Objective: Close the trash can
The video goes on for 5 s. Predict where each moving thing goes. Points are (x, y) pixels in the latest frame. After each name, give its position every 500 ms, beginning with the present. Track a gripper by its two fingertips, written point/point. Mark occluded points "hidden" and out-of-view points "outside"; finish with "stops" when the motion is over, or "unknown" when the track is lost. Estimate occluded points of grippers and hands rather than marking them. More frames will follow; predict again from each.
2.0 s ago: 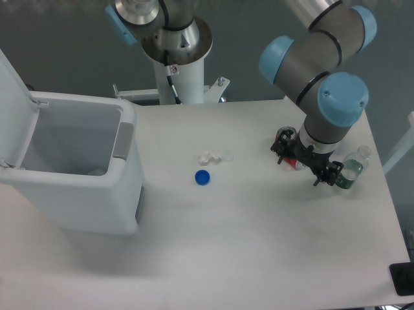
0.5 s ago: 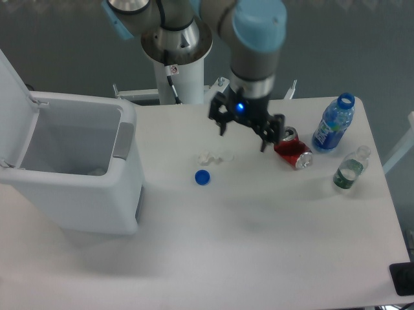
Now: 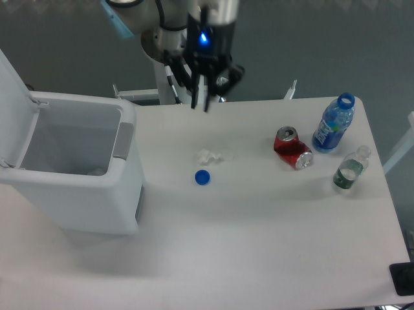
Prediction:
gripper: (202, 109)/(196, 108) (155, 75)/(153, 74) (109, 52)/(106, 52) (54, 33)/(51, 32) outside outside outside outside outside outside outside

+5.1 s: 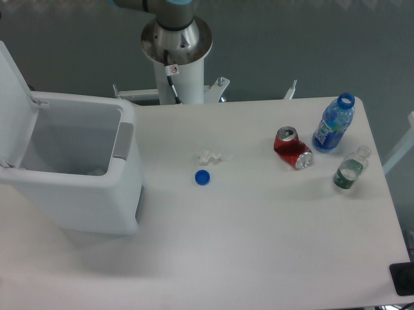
white trash can lid: (12, 108) (13, 107) (18, 108) (27, 112) (12, 111) stops
gripper: outside outside (7, 79)/(6, 78) (38, 88)/(37, 88) (59, 93)/(57, 93) (72, 95)/(71, 95) (16, 71)/(15, 71) outside outside outside outside

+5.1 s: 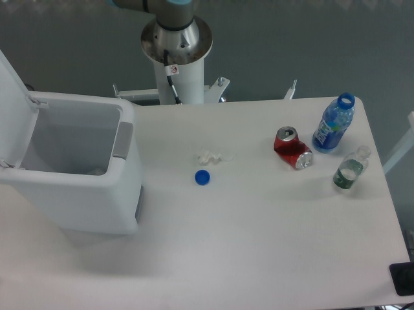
white trash can lid: (12, 111) (12, 108) (16, 109) (19, 109) (24, 111) (34, 116) (43, 122) (49, 126) (53, 129) (56, 132) (58, 134)
gripper: outside outside outside outside (18, 89)/(17, 89) (43, 101)/(41, 101) (61, 109)/(60, 109) (72, 117)/(71, 117) (78, 123)/(77, 123) (91, 129)/(90, 129) (99, 134)/(98, 134)

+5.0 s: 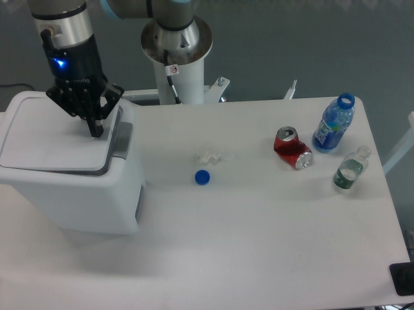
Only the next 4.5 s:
gripper: (99, 134)/(98, 134) (103, 139)/(102, 139) (104, 141)/(103, 141) (104, 143)/(103, 143) (105, 144)/(104, 144) (105, 144)/(104, 144) (131, 141)/(106, 140) (232, 141)/(183, 142) (304, 165)/(260, 164) (334, 178)/(295, 170)

